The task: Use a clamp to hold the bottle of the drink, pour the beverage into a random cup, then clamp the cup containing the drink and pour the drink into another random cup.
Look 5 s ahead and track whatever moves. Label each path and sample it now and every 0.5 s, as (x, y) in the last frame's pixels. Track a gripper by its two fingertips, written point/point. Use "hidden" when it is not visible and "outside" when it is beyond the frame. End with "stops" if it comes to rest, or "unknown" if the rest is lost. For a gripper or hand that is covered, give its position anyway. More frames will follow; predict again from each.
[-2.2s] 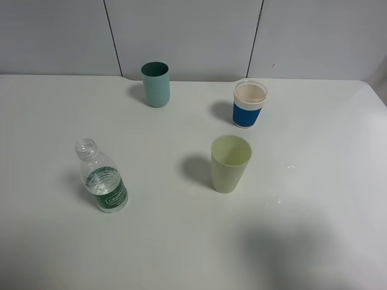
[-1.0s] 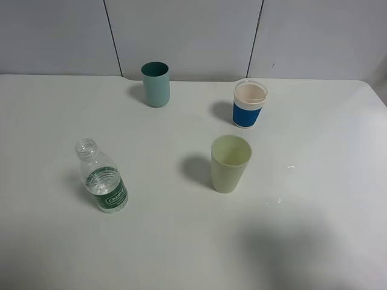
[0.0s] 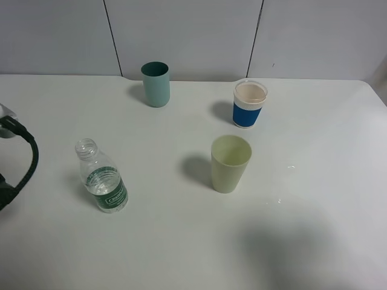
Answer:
left gripper: outside (52, 215)/(22, 163) (74, 223)/(43, 172) (91, 219)/(59, 172) (100, 211)/(66, 170) (106, 206)/(68, 171) (112, 201)/(70, 171) (118, 198)/(75, 167) (125, 194)/(81, 163) (129, 199)/(88, 169) (131, 208)/(88, 179)

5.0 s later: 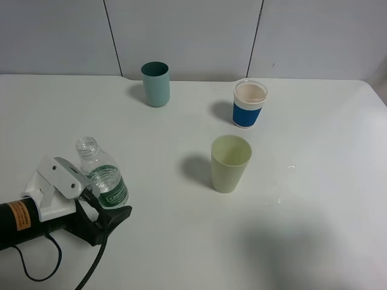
clear plastic bottle with green label: (103, 177) (103, 177) (103, 177) (103, 177) (103, 177) (101, 162) (97, 142) (94, 122) (92, 107) (92, 95) (119, 95)
left gripper: (131, 209)/(88, 179) (132, 204)/(89, 175) (132, 200)/(90, 171) (130, 193)/(93, 170) (126, 185)/(95, 170) (123, 168)/(93, 156) (119, 148)/(90, 137) (116, 128)/(87, 119) (115, 116)/(86, 107) (115, 107)/(85, 98) (136, 110)/(108, 95)

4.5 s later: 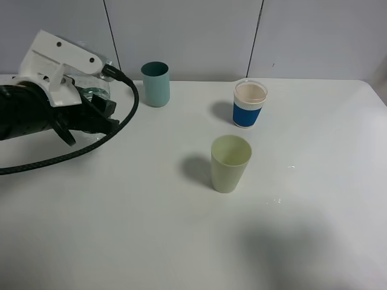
clear plastic bottle with green label: (92, 95) (120, 95) (148, 95) (158, 101) (170, 111) (176, 111) (180, 109) (184, 104) (186, 99) (187, 94) (188, 91)
left gripper: (115, 106)/(85, 98) (137, 110)/(109, 95) (159, 114)/(133, 92) (169, 120)/(142, 94) (182, 130)/(152, 97) (179, 126)/(164, 93) (177, 122)/(175, 90) (179, 118)/(184, 85) (180, 113)/(191, 82) (181, 109)/(195, 78) (181, 106)/(198, 75)

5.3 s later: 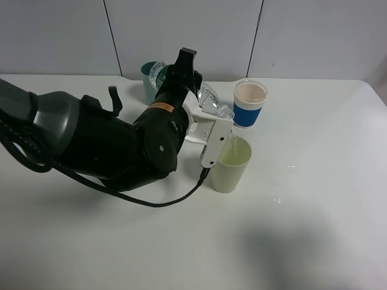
clear plastic bottle with green label: (188, 90) (183, 84) (182, 81) (183, 77) (185, 75) (187, 73) (191, 70) (197, 66) (204, 63) (212, 59) (208, 64)
left gripper: (181, 105)/(198, 74) (177, 99)/(195, 68) (175, 96)/(193, 64) (175, 92)/(193, 62) (176, 88)/(198, 61) (177, 86)/(201, 61) (180, 82)/(205, 58) (186, 77)/(214, 57) (191, 73)/(222, 58) (199, 71)/(232, 62) (197, 75)/(217, 50)

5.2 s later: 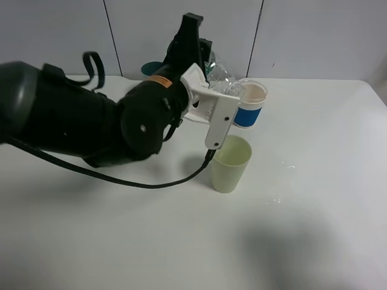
clear plastic bottle with green label: (205, 68) (168, 75) (121, 74) (96, 89) (100, 108) (109, 117) (110, 119) stops
left gripper: (195, 77)/(208, 43) (181, 92)/(154, 70) (139, 82)/(112, 68) (115, 96)/(89, 86) (119, 115)/(93, 105) (126, 123)/(100, 113) (129, 126)/(101, 114) (129, 129)/(93, 108) (85, 110)/(52, 94) (47, 93)/(15, 82) outside

